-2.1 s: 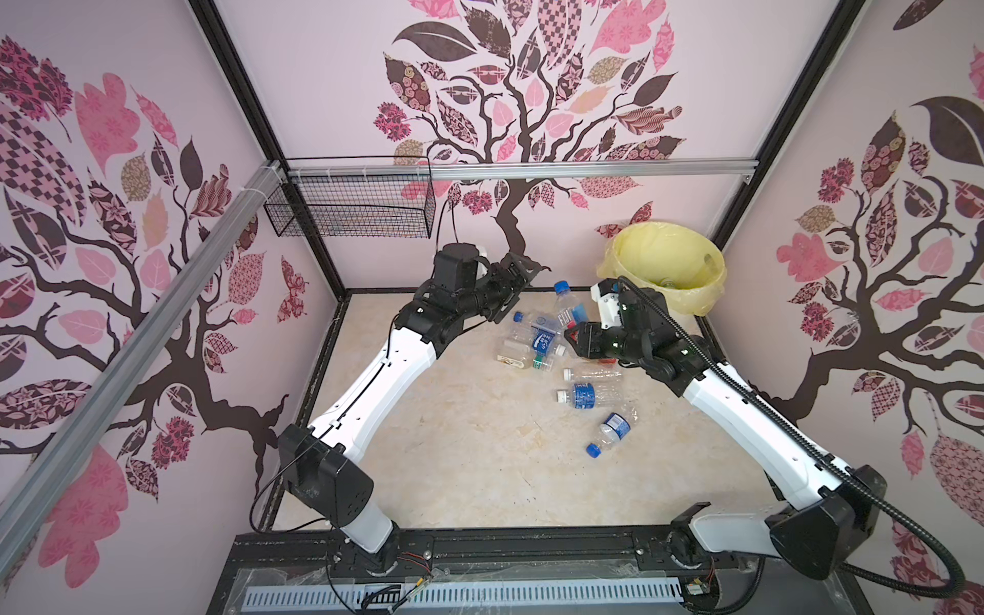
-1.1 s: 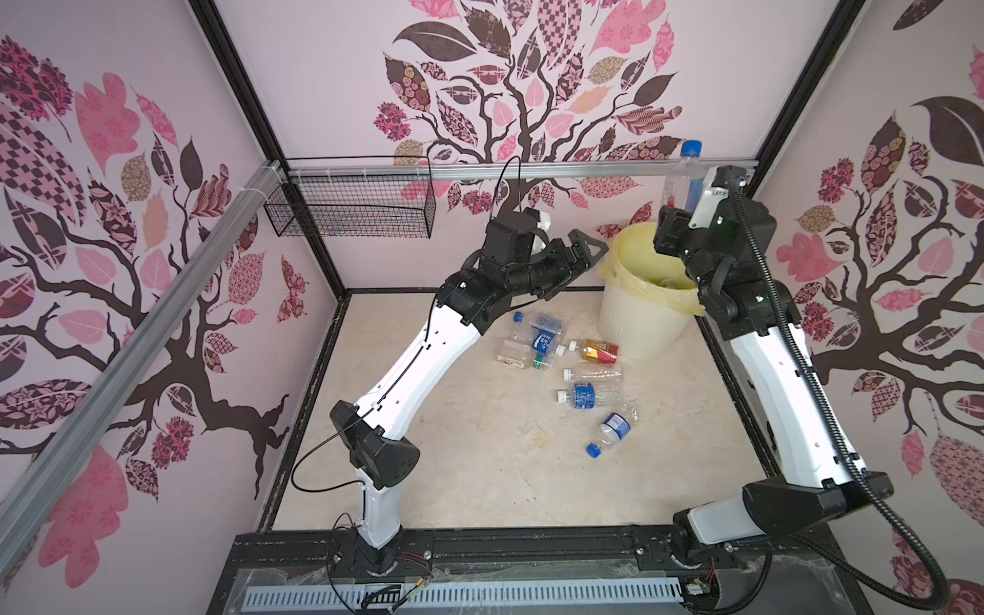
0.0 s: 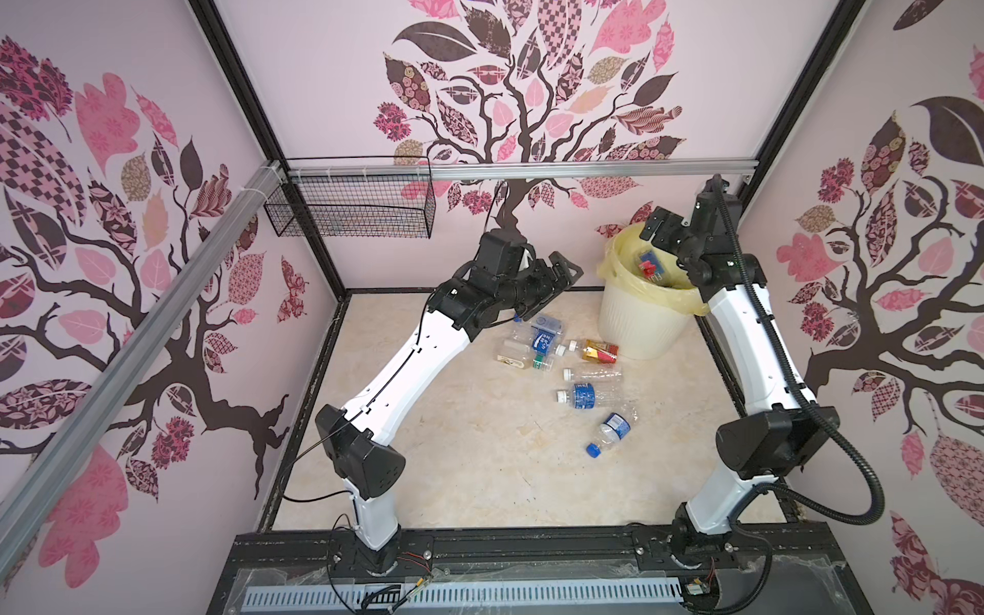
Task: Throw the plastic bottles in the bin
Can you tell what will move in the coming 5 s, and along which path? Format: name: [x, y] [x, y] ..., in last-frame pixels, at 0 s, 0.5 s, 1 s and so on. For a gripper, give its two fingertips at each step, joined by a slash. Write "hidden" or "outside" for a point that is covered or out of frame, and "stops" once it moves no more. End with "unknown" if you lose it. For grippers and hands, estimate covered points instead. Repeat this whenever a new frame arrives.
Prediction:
blue-label bottle with blue cap: [612, 430] [612, 430] [612, 430] [612, 430] [612, 429] [612, 429] [614, 428] [616, 428] [619, 428] [622, 420] [628, 368]
robot's left gripper: [550, 297]/[581, 272] [531, 324]/[561, 299] [497, 345]/[523, 316] [517, 379]/[545, 353] [534, 393]/[564, 368] [540, 397]/[570, 372] [539, 397]/[569, 372] [538, 398]/[569, 373] stops
robot's right gripper: [649, 216]/[687, 232] [628, 240]/[668, 252] [588, 323]/[629, 324] [607, 394]/[647, 402] [606, 429]/[644, 444] [600, 429]/[636, 445] [595, 420]/[627, 435] [599, 421]/[625, 433] [603, 423]/[623, 432] [604, 430]/[628, 438] [609, 430]/[630, 437]

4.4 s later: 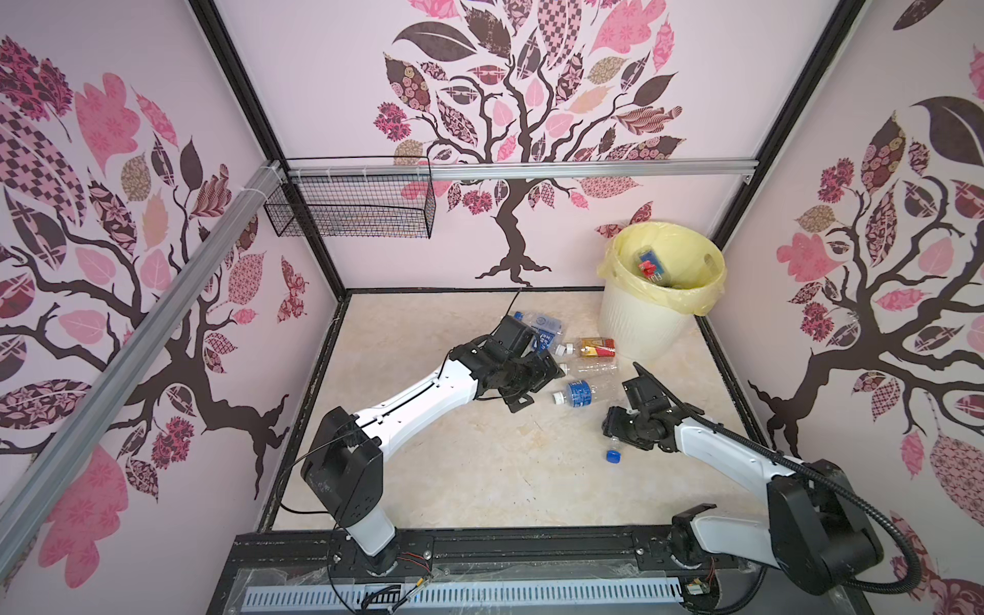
blue-label bottle with blue cap: [621, 430] [627, 378] [633, 326] [658, 265] [711, 191] hidden hidden hidden hidden hidden hidden
robot's left gripper: [534, 401]/[564, 376] [532, 399]/[562, 374] [535, 372]/[568, 349] [561, 340]/[597, 324] [602, 310]/[645, 307] [593, 310]/[637, 311] [580, 315]/[625, 316] [554, 336]/[596, 343] [546, 369]/[583, 382] [552, 391]/[584, 406] [568, 389]/[598, 404]
robot's right gripper: [604, 426]/[626, 435] [608, 434]/[629, 442] [613, 361]/[634, 368] [641, 257]/[662, 265] [709, 167]/[736, 179] [661, 204]/[701, 218] [666, 206]/[707, 224] [653, 250]/[693, 268] [643, 339]/[683, 355] [633, 381]/[671, 400] [633, 376]/[671, 394]

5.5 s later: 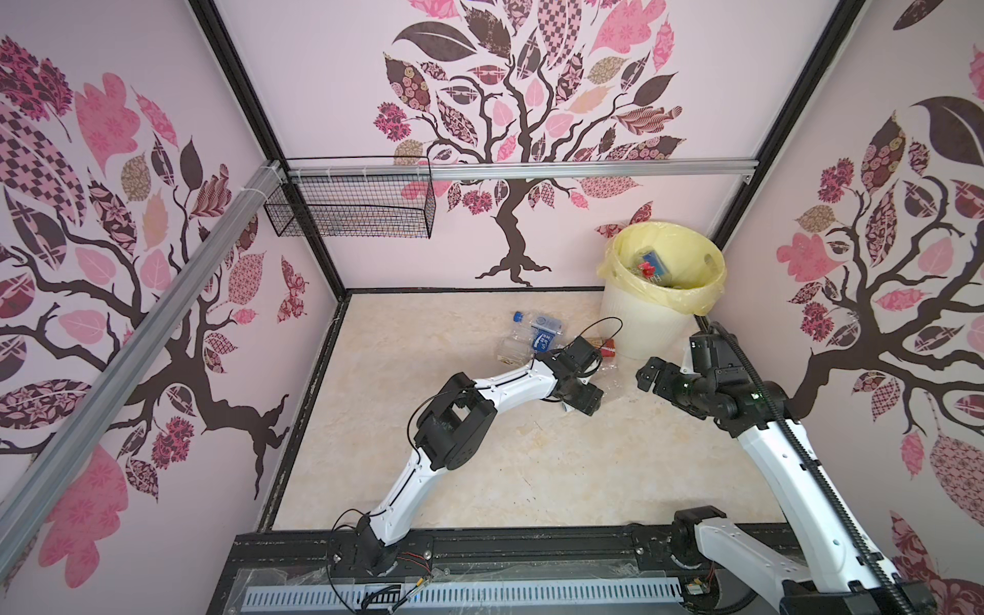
blue-label bottle with white cap: [590, 394] [588, 400] [580, 380] [569, 343] [574, 341] [575, 341] [577, 341] [580, 330] [618, 276] [686, 218] [665, 251]
robot's left gripper: [574, 395]/[597, 407] [575, 410]/[594, 420] [561, 383]/[582, 387] [553, 359]/[572, 355] [561, 357]/[579, 351] [563, 357]/[581, 350] [564, 358]/[584, 349] [555, 357]/[583, 347] [554, 319]/[590, 313] [565, 290]/[604, 287] [561, 288]/[601, 285]
robot's right gripper: [637, 374]/[675, 394] [637, 379]/[674, 399] [633, 376]/[668, 398] [610, 332]/[639, 354] [587, 315]/[610, 337] [572, 315]/[591, 334] [574, 315]/[587, 329] [576, 306]/[589, 318] [617, 247]/[633, 257] [693, 188]/[716, 199] [677, 180]/[714, 196]

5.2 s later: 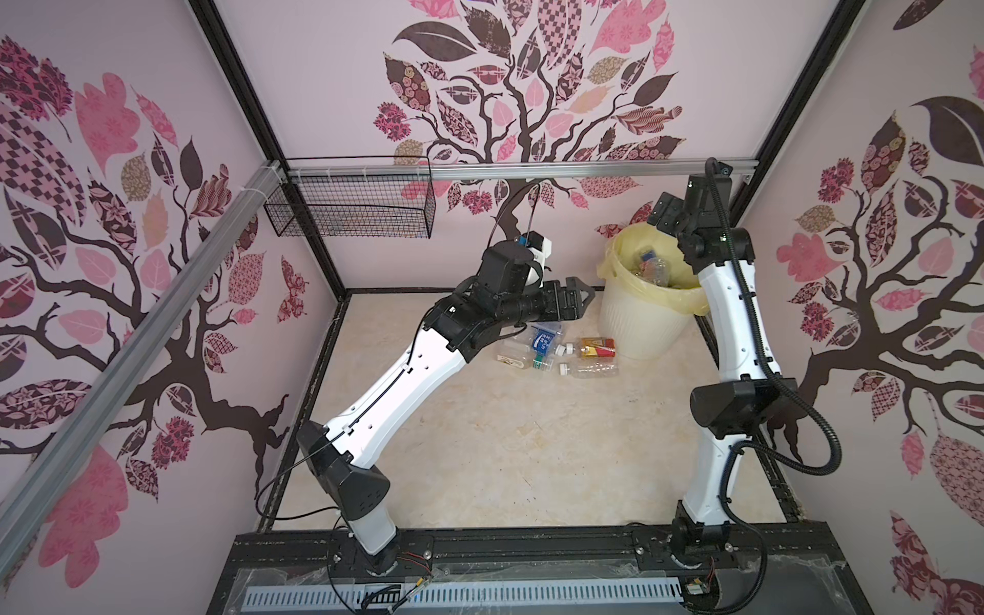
robot's left gripper: [554, 298]/[594, 294] [547, 313]/[585, 307] [509, 336]/[545, 321] [493, 357]/[522, 334] [493, 370]/[517, 344] [499, 368]/[520, 341] [501, 369]/[520, 342] [499, 369]/[517, 344] [503, 370]/[519, 345] [499, 373]/[516, 350] [497, 373]/[514, 354]
robot's right gripper: [664, 204]/[704, 221] [669, 209]/[709, 229] [612, 287]/[654, 296] [608, 348]/[651, 349] [597, 364]/[638, 361] [591, 358]/[632, 354] stops

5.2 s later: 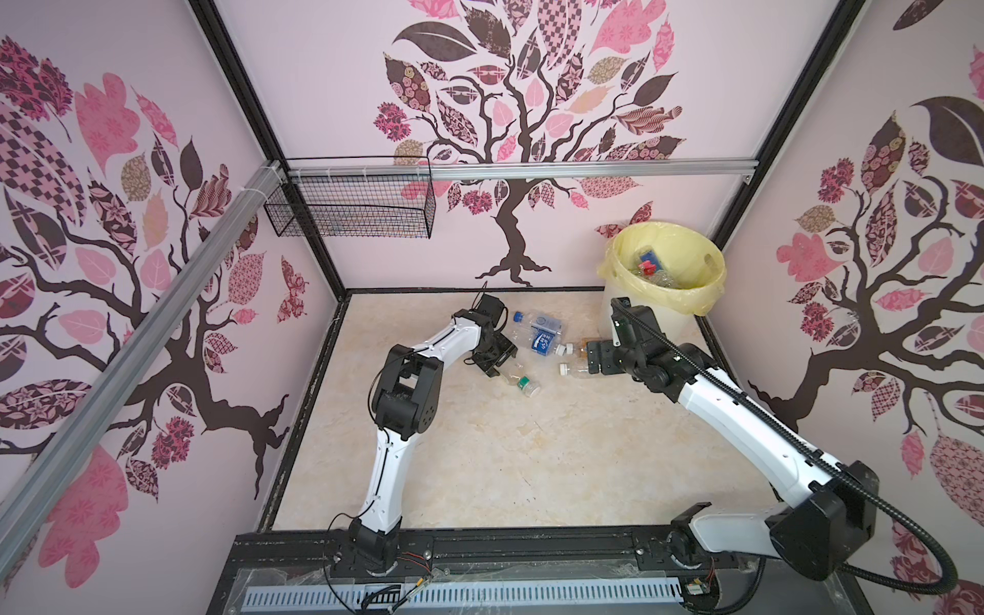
clear bottle with green band: [515, 374] [514, 366] [538, 340] [548, 339] [555, 340] [555, 338] [554, 339] [554, 340] [552, 339] [551, 339] [565, 325]
robot's left gripper: [498, 373]/[512, 358] [497, 360]/[512, 345] [522, 331]/[537, 316] [537, 329]/[550, 313] [544, 332]/[557, 314] [546, 326]/[558, 309] [545, 327]/[557, 309] [543, 329]/[557, 312] [544, 326]/[558, 310] [542, 329]/[559, 307] [524, 319]/[544, 286]
robot's right gripper: [589, 352]/[630, 347] [570, 356]/[608, 352] [554, 342]/[585, 343] [550, 332]/[577, 331] [549, 329]/[570, 328] [547, 329]/[566, 328] [546, 330]/[562, 328] [545, 335]/[559, 332] [541, 344]/[555, 341] stops

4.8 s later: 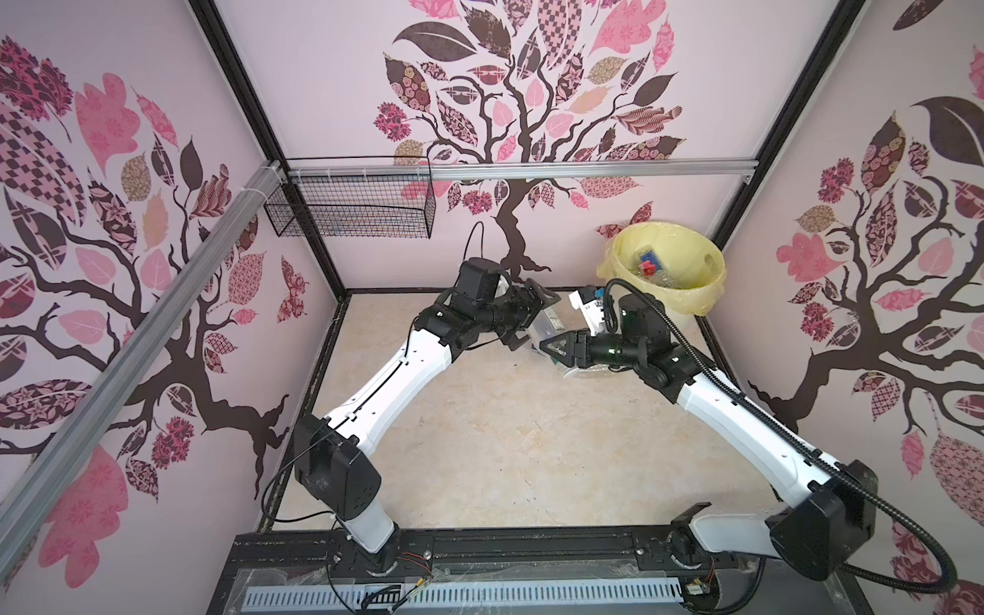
clear bottle with green band: [550, 338] [586, 305] [675, 222] [697, 193] [641, 263] stops
Pocari Sweat bottle with white cap: [541, 341] [541, 341] [541, 341] [541, 341] [541, 341] [541, 341] [541, 341] [541, 341] [538, 346] [533, 353] [529, 358]
robot's left gripper: [537, 329]/[559, 298] [523, 280]/[543, 244] [563, 288]/[596, 260] [568, 291]/[602, 267] [548, 286]/[580, 260] [533, 303]/[567, 280] [503, 328]/[530, 299] [508, 351]/[527, 321] [517, 346]/[533, 317] [519, 353]/[533, 331] [514, 363]/[526, 348]
robot's right gripper: [540, 347]/[551, 344] [572, 323]/[587, 324] [656, 233]/[678, 239] [672, 197]/[701, 204] [659, 205]/[702, 217] [646, 226]/[689, 239] [608, 290]/[650, 297] [608, 337]/[650, 340] [611, 344]/[653, 347] [611, 343]/[653, 346] [598, 343]/[637, 344]

